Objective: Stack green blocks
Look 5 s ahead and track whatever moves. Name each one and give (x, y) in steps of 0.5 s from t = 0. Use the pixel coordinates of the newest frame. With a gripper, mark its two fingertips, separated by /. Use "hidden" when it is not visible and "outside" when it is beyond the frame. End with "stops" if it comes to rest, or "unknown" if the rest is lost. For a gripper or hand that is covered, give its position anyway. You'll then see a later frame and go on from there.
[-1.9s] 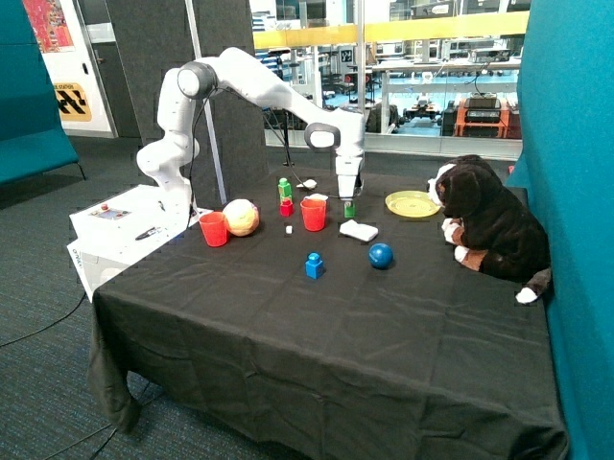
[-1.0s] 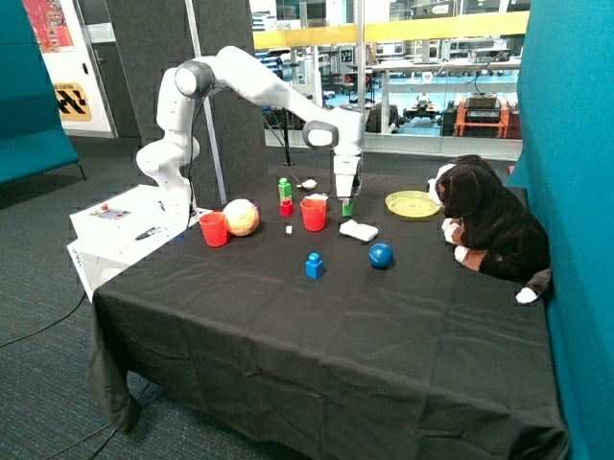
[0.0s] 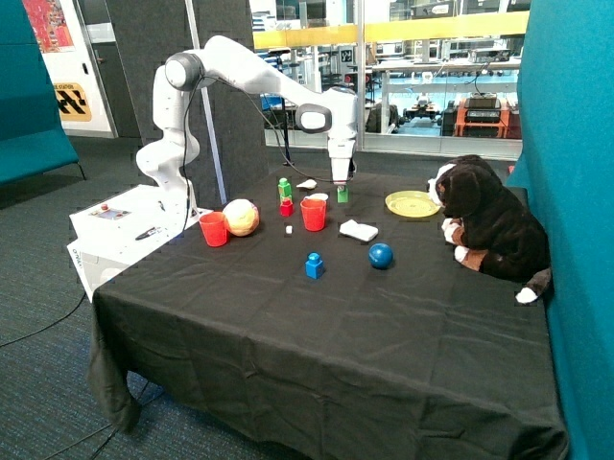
green toy block: (342, 195) (340, 187) (333, 179) (327, 172) (320, 166) (311, 163) (304, 161) (298, 162) (293, 164) (290, 165) (287, 166)
gripper: (342, 190)/(343, 187) (340, 183)/(340, 180) (334, 173)/(334, 171) (327, 167)/(327, 164) (320, 161)/(319, 159) (312, 158)/(312, 155) (304, 156)/(304, 154) (297, 158)/(296, 156) (293, 159)/(292, 157) (290, 159)/(289, 157) (286, 162)/(285, 160)

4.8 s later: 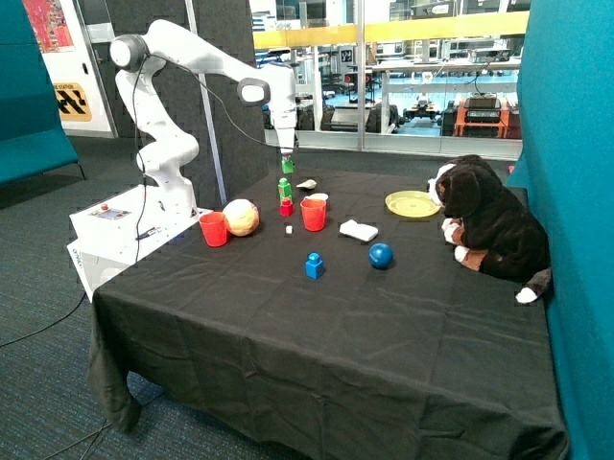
green toy block: (288, 166) (285, 167) (283, 169) (282, 170) (282, 171) (282, 172) (282, 173) (283, 174) stops
gripper: (287, 161)/(287, 159) (285, 163)/(284, 161) (283, 165)/(282, 163) (282, 165)/(282, 163) (282, 167)/(281, 164) (282, 168)/(281, 166) (282, 170)/(282, 167) stops

